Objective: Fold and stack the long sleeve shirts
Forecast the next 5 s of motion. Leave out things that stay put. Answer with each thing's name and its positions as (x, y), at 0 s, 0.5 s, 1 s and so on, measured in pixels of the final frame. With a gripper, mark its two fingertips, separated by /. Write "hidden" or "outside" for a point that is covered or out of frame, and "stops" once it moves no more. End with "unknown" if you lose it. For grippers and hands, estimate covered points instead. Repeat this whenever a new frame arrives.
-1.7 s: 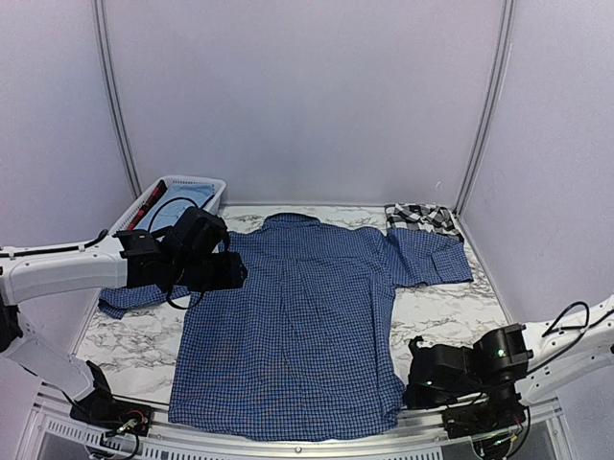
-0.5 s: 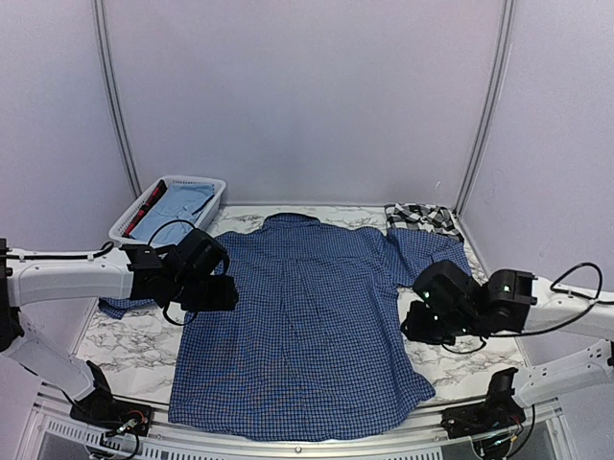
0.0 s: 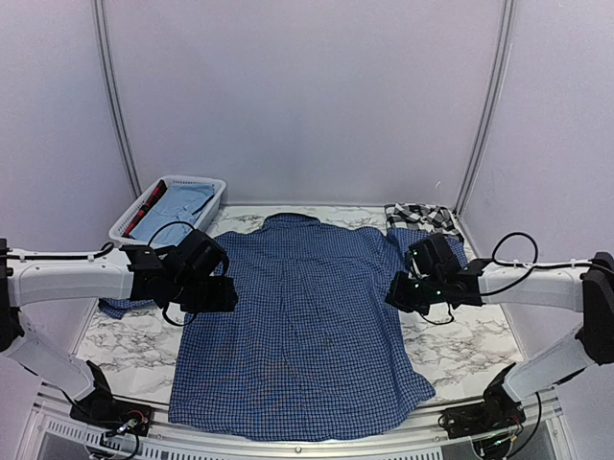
blue checked long sleeve shirt: (296, 326) (298, 327) (299, 327) (299, 327) (299, 327) (299, 328) (299, 328) (301, 328) (306, 328) (311, 330) (311, 330)
robot's left gripper: (214, 301)/(236, 299) (215, 299)/(237, 297) (212, 296)/(234, 294) (205, 291)/(227, 288) (168, 286)/(189, 279) (101, 296)/(119, 281) (100, 299)/(112, 286) (111, 277)/(111, 277) (183, 232)/(183, 232) (267, 275)/(283, 276) (214, 265)/(235, 259)
robot's right gripper: (386, 298)/(386, 298) (389, 314)/(389, 314) (399, 312)/(399, 312) (409, 313)/(409, 313) (374, 294)/(393, 297) (353, 297)/(378, 296) (340, 298)/(365, 294) (338, 296)/(363, 291) (336, 286)/(361, 281) (320, 271)/(347, 267) (275, 273)/(296, 267)

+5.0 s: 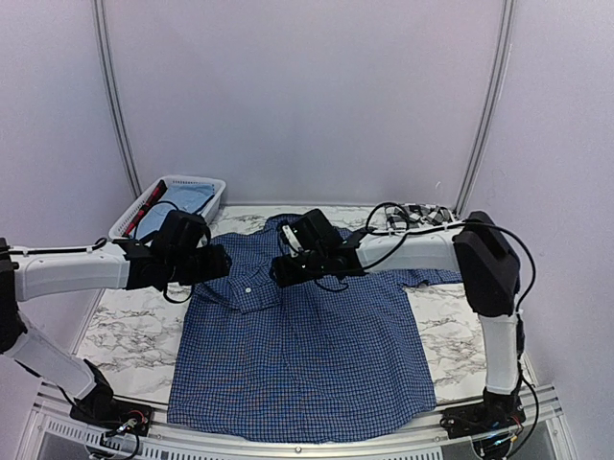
blue checked long sleeve shirt: (311, 330) (311, 330) (311, 330) (311, 330) (311, 330) (311, 330) (314, 326) (321, 319) (329, 318) (334, 320) (337, 322)
robot's left gripper: (209, 268)/(231, 262) (182, 301)/(203, 293) (177, 325)/(195, 318) (170, 373)/(188, 368) (165, 399)/(178, 396) (168, 403)/(173, 402) (181, 385)/(181, 385) (218, 364)/(218, 364) (257, 378)/(257, 378) (267, 387)/(267, 387) (288, 391)/(288, 391)
robot's right gripper: (273, 274)/(294, 269) (263, 283)/(278, 278) (267, 282)/(268, 281) (265, 262)/(265, 262) (264, 259)/(264, 259) (264, 259)/(264, 259) (264, 245)/(264, 245) (298, 204)/(298, 204) (332, 205)/(332, 205) (346, 205)/(346, 205) (357, 211)/(357, 211)

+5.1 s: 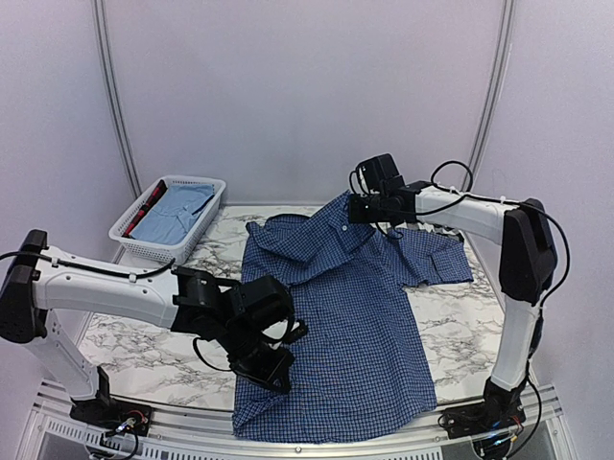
robot's left gripper: (288, 393)/(288, 393) (279, 378)/(300, 385) (225, 242)/(246, 237) (240, 238)/(249, 235) (238, 227)/(246, 223) (240, 229)/(246, 227) (245, 232)/(248, 230) (248, 228)/(248, 228) (250, 214)/(255, 213) (244, 215)/(256, 211) (255, 267)/(265, 265)
robot's right gripper: (357, 211)/(357, 211) (352, 215)/(352, 215) (347, 224)/(347, 224) (353, 217)/(353, 217) (346, 242)/(346, 242) (346, 245)/(346, 245) (346, 247)/(346, 247) (346, 250)/(346, 250) (347, 256)/(347, 256) (319, 255)/(319, 255) (306, 269)/(306, 269)

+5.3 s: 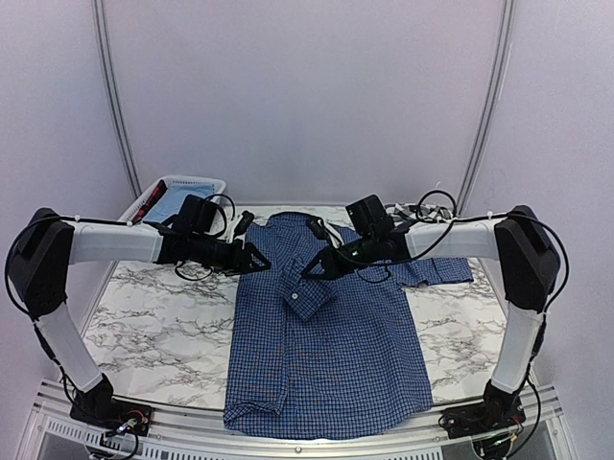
robot's left gripper: (259, 269)/(270, 267) (267, 275)/(279, 275) (274, 280)/(281, 280) (271, 282)/(282, 283) (276, 290)/(288, 290) (282, 298)/(282, 298) (274, 310)/(274, 310) (251, 325)/(251, 325) (263, 331)/(263, 331) (250, 382)/(250, 382) (247, 393)/(252, 388)
robot's right gripper: (303, 275)/(303, 275) (302, 276)/(302, 276) (301, 275)/(301, 275) (301, 275)/(301, 275) (301, 280)/(301, 280) (300, 277)/(301, 276) (299, 271)/(313, 267) (301, 263)/(319, 258) (294, 290)/(313, 282) (295, 334)/(316, 323) (305, 334)/(327, 324)

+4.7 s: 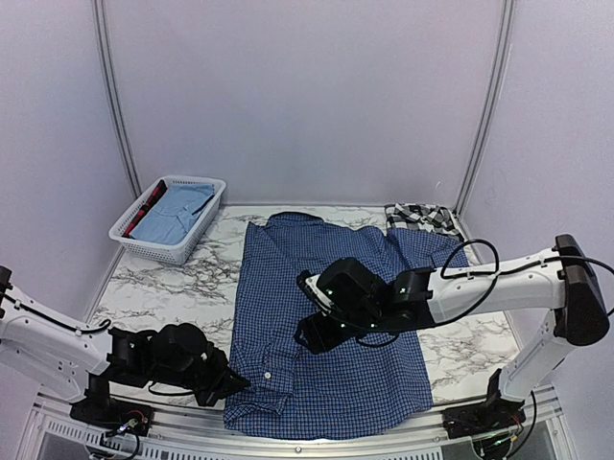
robot's left gripper: (249, 386)/(249, 386) (253, 381)/(265, 373) (260, 376)/(269, 375) (280, 365)/(291, 366) (359, 329)/(370, 332) (416, 375)/(426, 378) (394, 366)/(404, 368) (388, 361)/(398, 363) (379, 362)/(389, 364) (382, 364)/(391, 366) (383, 359)/(392, 361)
robot's right gripper: (296, 337)/(318, 327) (323, 325)/(347, 317) (377, 305)/(400, 304) (405, 297)/(427, 300) (439, 280)/(457, 287) (444, 272)/(460, 279) (421, 321)/(435, 325) (421, 356)/(434, 359) (420, 369)/(430, 370) (420, 367)/(420, 367) (422, 347)/(422, 347)

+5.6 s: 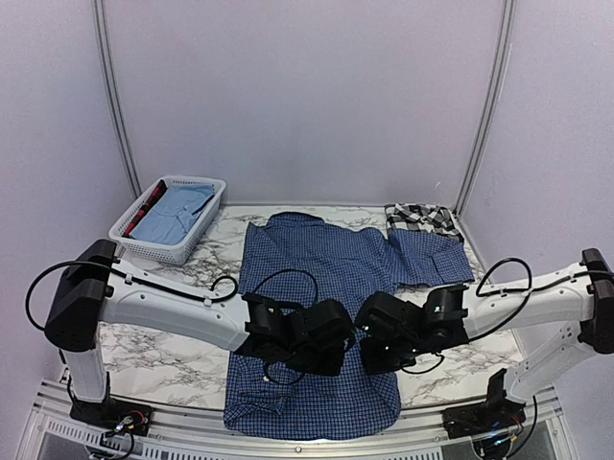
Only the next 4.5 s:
blue checked long sleeve shirt: (324, 324) (324, 324) (324, 324) (324, 324) (324, 324) (323, 324) (319, 325) (314, 329) stops
robot's left gripper: (329, 361)/(339, 362) (336, 358)/(345, 359) (350, 354)/(359, 355) (345, 335)/(354, 336) (343, 296)/(351, 297) (341, 287)/(349, 287) (338, 269)/(348, 265) (328, 255)/(342, 239) (318, 255)/(330, 239) (320, 251)/(320, 251)
robot's right gripper: (364, 364)/(368, 363) (389, 330)/(413, 332) (429, 267)/(450, 276) (462, 257)/(479, 269) (461, 260)/(474, 270) (461, 259)/(461, 259) (409, 224)/(409, 224) (347, 245)/(347, 245) (329, 249)/(329, 249) (318, 255)/(329, 254)

